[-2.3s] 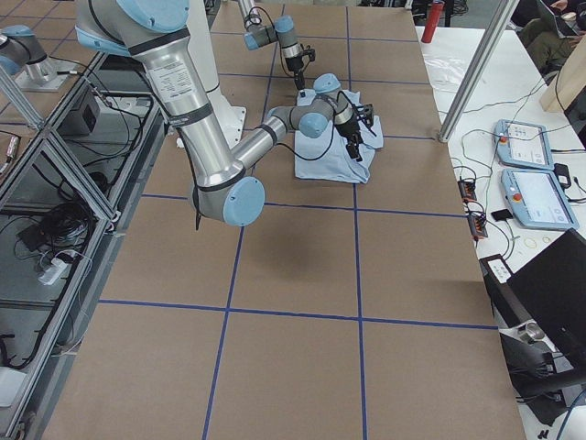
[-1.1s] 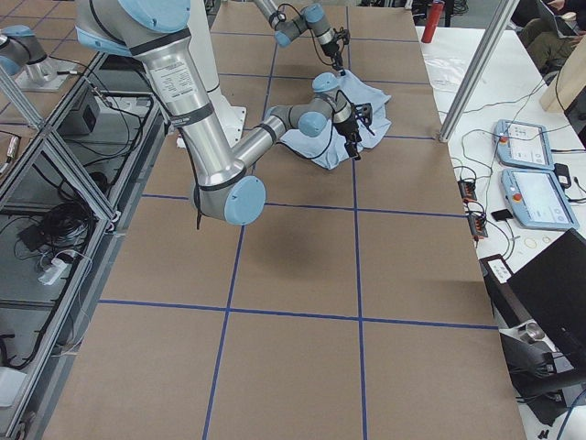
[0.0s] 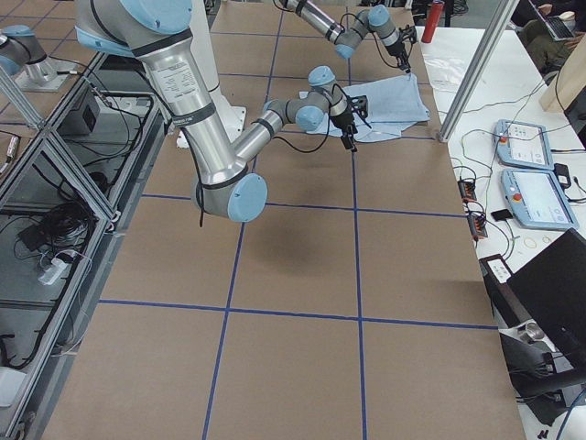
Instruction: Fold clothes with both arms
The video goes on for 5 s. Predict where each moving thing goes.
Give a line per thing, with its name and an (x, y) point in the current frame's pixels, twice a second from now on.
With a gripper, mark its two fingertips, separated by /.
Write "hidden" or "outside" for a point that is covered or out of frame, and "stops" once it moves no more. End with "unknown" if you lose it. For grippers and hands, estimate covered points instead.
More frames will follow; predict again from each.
robot's left gripper: (408, 69)/(408, 72) (396, 51)/(392, 61) (392, 48)/(389, 59) (391, 48)/(387, 58) stops
robot's right gripper: (356, 134)/(355, 150) (365, 113)/(365, 128) (356, 95)/(358, 104) (341, 102)/(348, 106) (332, 113)/(340, 115) (327, 120)/(335, 121) (324, 122)/(332, 122) (321, 122)/(330, 122) (325, 124)/(332, 124) (333, 134)/(337, 134) (339, 136)/(344, 137)

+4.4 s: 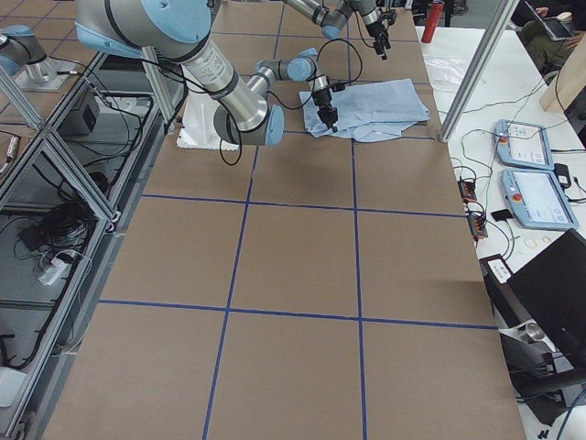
robot's right gripper: (332, 132)/(336, 132) (339, 138)/(344, 138) (332, 122)/(337, 124) (319, 117)/(323, 119) (319, 123)/(322, 124) (316, 124)/(320, 125) (316, 124)/(318, 125) (321, 125)/(321, 125) (324, 138)/(324, 138) (319, 142)/(320, 143) (331, 126)/(335, 134)

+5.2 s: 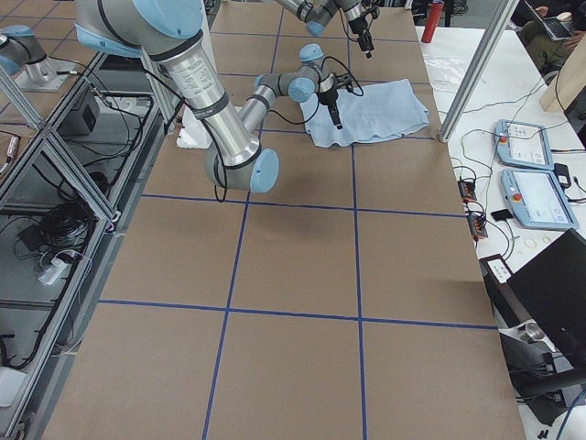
robot's left gripper: (371, 52)/(369, 59) (333, 69)/(334, 72) (313, 85)/(317, 90) (306, 93)/(310, 99) (305, 95)/(308, 101) (304, 97)/(306, 102) stops
robot's right gripper: (337, 115)/(340, 129) (343, 110)/(342, 125) (343, 111)/(343, 127) (343, 112)/(342, 128) (343, 113)/(342, 129) (343, 113)/(342, 129) (343, 113)/(342, 129) (339, 112)/(334, 128) (324, 116)/(314, 129) (315, 123)/(303, 133) (315, 125)/(304, 133)

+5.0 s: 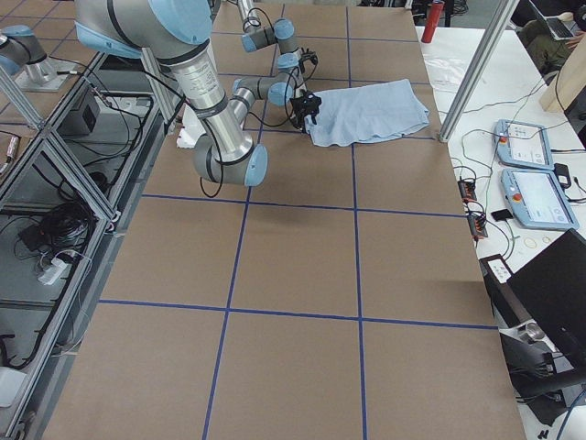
light blue shirt: (365, 114) (366, 114) (366, 114) (366, 114) (367, 114) (354, 115) (339, 117) (323, 119) (325, 121) (331, 122) (335, 121)
robot's left gripper: (305, 100)/(305, 100) (305, 100)/(305, 100) (305, 100)/(305, 100) (305, 100)/(305, 100) (305, 100)/(305, 100) (304, 98)/(304, 98) (297, 89)/(297, 89) (279, 77)/(279, 77) (278, 74)/(278, 74) (298, 78)/(298, 78) (326, 79)/(326, 79)
robot's right gripper: (315, 125)/(304, 133) (314, 125)/(306, 132) (314, 127)/(306, 133) (315, 127)/(308, 132) (313, 127)/(313, 127) (315, 124)/(315, 124) (302, 116)/(301, 117) (277, 100)/(277, 100) (288, 98)/(288, 98) (319, 99)/(319, 99) (343, 102)/(343, 102)

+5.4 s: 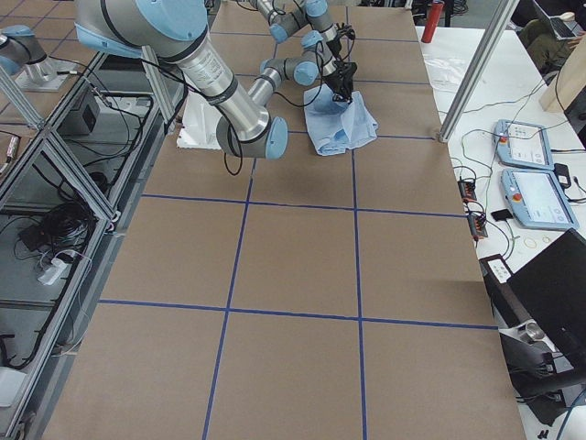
robot's left gripper: (343, 79)/(343, 79) (358, 85)/(358, 85) (360, 86)/(361, 88) (358, 75)/(358, 83) (351, 52)/(347, 61) (344, 19)/(336, 29) outside/(319, 6) outside/(313, 1) outside outside outside
robot's right gripper: (352, 105)/(352, 105) (358, 111)/(358, 111) (363, 111)/(362, 111) (373, 93)/(369, 100) (383, 89)/(378, 103) (394, 130)/(398, 146) (396, 202)/(407, 225) (353, 261)/(358, 291) (333, 274)/(336, 305) (320, 285)/(322, 316) (320, 278)/(320, 310)

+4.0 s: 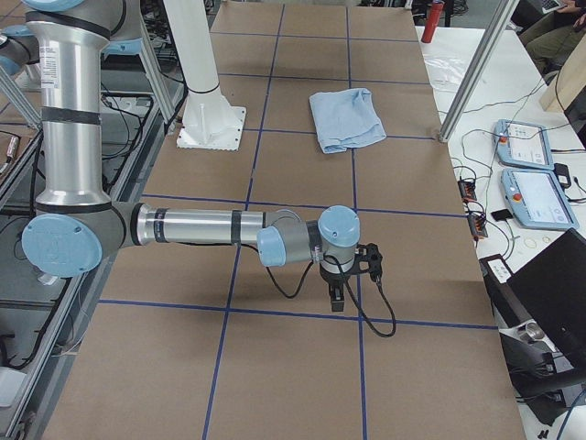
robot's right gripper: (333, 274)/(336, 305) (320, 285)/(322, 316) (320, 278)/(320, 310) (318, 278)/(318, 310) (311, 284)/(311, 316) (309, 286)/(309, 319) (310, 287)/(309, 319) (311, 286)/(311, 318) (313, 283)/(314, 315) stops

